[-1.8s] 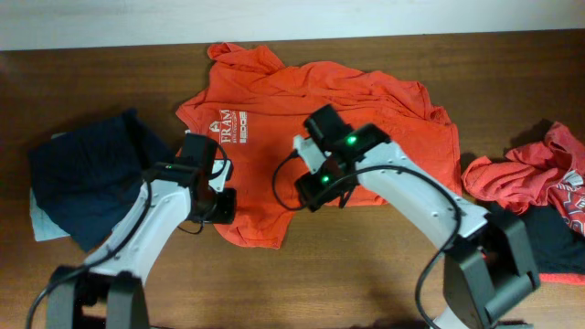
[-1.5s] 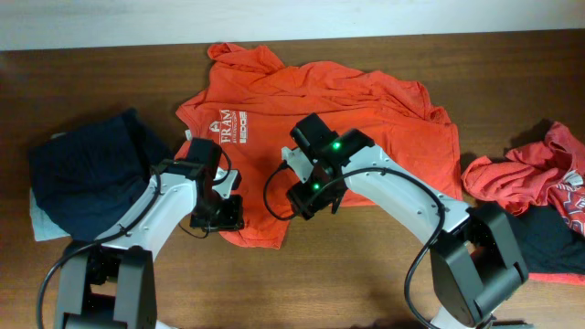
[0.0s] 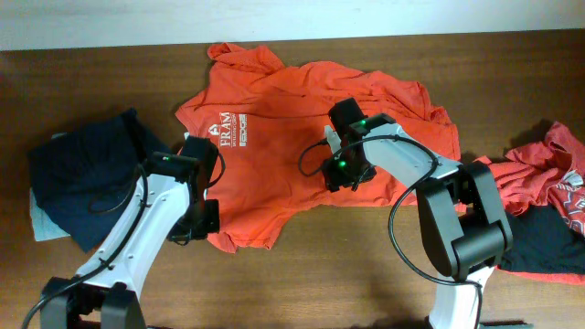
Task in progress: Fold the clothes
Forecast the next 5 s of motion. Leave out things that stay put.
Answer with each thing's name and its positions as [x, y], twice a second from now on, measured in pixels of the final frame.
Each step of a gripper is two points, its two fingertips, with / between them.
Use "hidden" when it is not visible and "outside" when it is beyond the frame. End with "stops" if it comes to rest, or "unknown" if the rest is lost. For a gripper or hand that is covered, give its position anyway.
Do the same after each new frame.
orange-red T-shirt with white logo: [310, 145] [310, 145] [310, 145] [309, 146] [306, 150] [306, 150] [307, 151] [308, 152] [308, 152] [307, 154] [303, 164]
robot's left gripper: [194, 235]/[198, 235] [215, 243]/[228, 241] [220, 244]/[236, 241] [223, 259]/[223, 259] [187, 270]/[201, 265] [197, 241]/[203, 239] [204, 187]/[204, 187] [190, 188]/[190, 188] [169, 159]/[176, 156] [226, 159]/[229, 159] [227, 180]/[227, 180]
robot's right gripper: [328, 187]/[347, 181] [328, 187]/[347, 181] [328, 187]/[347, 181] [328, 187]/[347, 181] [328, 187]/[348, 181] [326, 188]/[348, 181] [330, 188]/[352, 182] [341, 159]/[371, 149] [375, 137]/[413, 136] [408, 143]/[420, 147] [402, 168]/[403, 168]

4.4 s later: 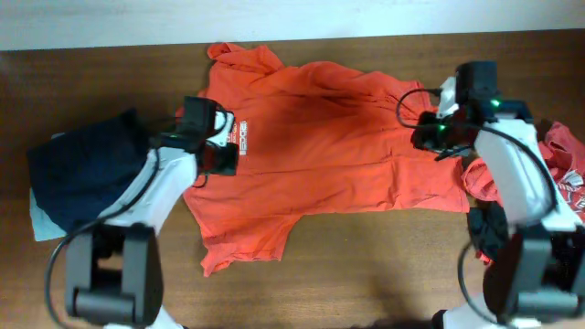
orange-red T-shirt with white logo: [308, 152] [304, 162] [299, 171] [290, 176] [290, 176] [297, 182] [309, 193] [312, 195] [312, 195] [317, 190] [319, 187]
robot's left gripper: [221, 155]/[227, 156] [228, 173]/[228, 173] [210, 211]/[210, 211] [205, 195]/[205, 195] [206, 165]/[212, 165] [206, 166]/[212, 165] [204, 168]/[214, 167] [212, 164]/[224, 165] [228, 170]/[234, 172] stops
robot's right gripper: [411, 139]/[427, 143] [402, 164]/[404, 164] [419, 204]/[420, 204] [414, 168]/[414, 168] [384, 158]/[385, 159] [406, 198]/[407, 198] [413, 132]/[430, 136] [424, 136]/[446, 142] [425, 137]/[437, 141] [450, 86]/[451, 86] [462, 81]/[488, 95]

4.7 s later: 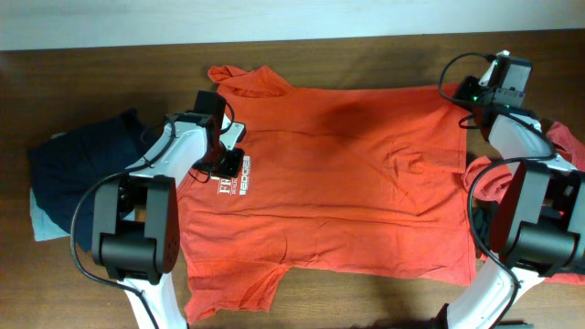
robot's left gripper: [228, 170]/[233, 171] [227, 169]/[242, 172] [225, 93]/[230, 95] [233, 105]/[233, 105] [211, 104]/[214, 105] [187, 81]/[209, 87] [108, 60]/[149, 68] [76, 131]/[118, 132] [110, 179]/[157, 175] [157, 204]/[195, 198] [160, 242]/[196, 222]
robot's right gripper: [467, 89]/[467, 89] [450, 93]/[484, 110] [427, 122]/[428, 122] [363, 148]/[363, 148] [362, 172]/[362, 172] [380, 167]/[381, 167] [433, 166]/[433, 166] [452, 172]/[453, 172] [456, 173]/[468, 178] [442, 172]/[469, 182] [443, 173]/[471, 183]

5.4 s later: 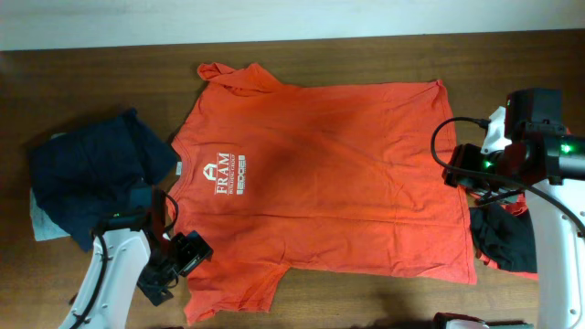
robot's left gripper: [171, 291]/[205, 257] [191, 319]/[214, 294] [199, 304]/[222, 284] [189, 321]/[221, 295] [192, 308]/[204, 298] [189, 299]/[207, 283] [167, 312]/[200, 279] [195, 305]/[206, 293] [191, 259]/[198, 254] [189, 306]/[208, 288] [191, 304]/[198, 298]

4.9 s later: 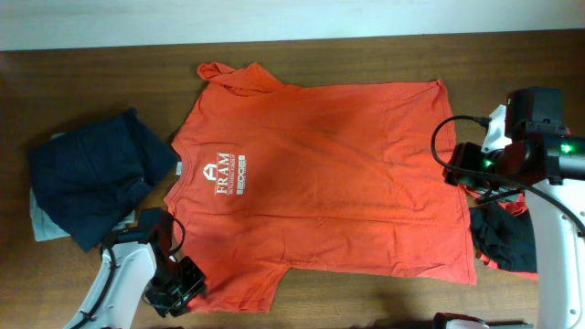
orange-red T-shirt with white logo: [316, 186] [316, 186] [317, 184] [318, 182] [318, 182] [318, 182] [318, 182] [320, 177] [319, 163] [317, 154] [315, 153]
robot's left gripper: [189, 308]/[201, 296] [195, 284]/[195, 284] [189, 252]/[189, 252] [189, 250]/[189, 250] [189, 250]/[189, 250] [189, 250]/[189, 250] [189, 250]/[189, 250] [188, 242]/[188, 242] [181, 206]/[181, 206] [176, 185]/[176, 185] [180, 185]/[180, 185]
robot's right gripper: [445, 171]/[473, 181] [445, 171]/[473, 181] [436, 210]/[463, 226] [467, 253]/[481, 282] [473, 262]/[484, 290] [472, 266]/[477, 280] [462, 273]/[464, 280] [477, 265]/[477, 265] [469, 226]/[469, 226] [459, 205]/[459, 205] [468, 179]/[468, 179]

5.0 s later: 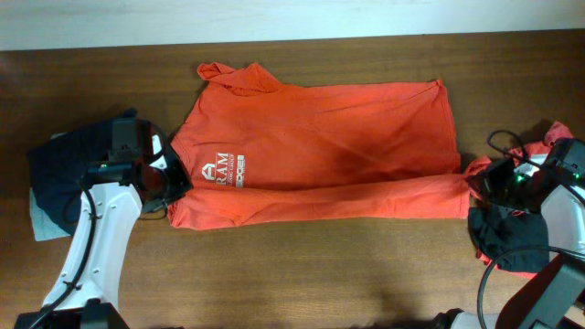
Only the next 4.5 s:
robot's left gripper: [180, 185]/[180, 185] [157, 183]/[188, 168] [194, 165]/[221, 165] [177, 78]/[226, 85] [188, 63]/[231, 70] [200, 69]/[237, 72] [211, 97]/[246, 98] [213, 101]/[247, 101] [212, 98]/[247, 99] [207, 83]/[244, 85]
robot's right gripper: [468, 179]/[468, 179] [451, 146]/[462, 171] [424, 163]/[440, 176] [416, 156]/[437, 163] [430, 78]/[453, 87] [445, 84]/[465, 94] [438, 84]/[457, 91] [422, 83]/[431, 85] [431, 84]/[432, 84] [429, 102]/[429, 102]

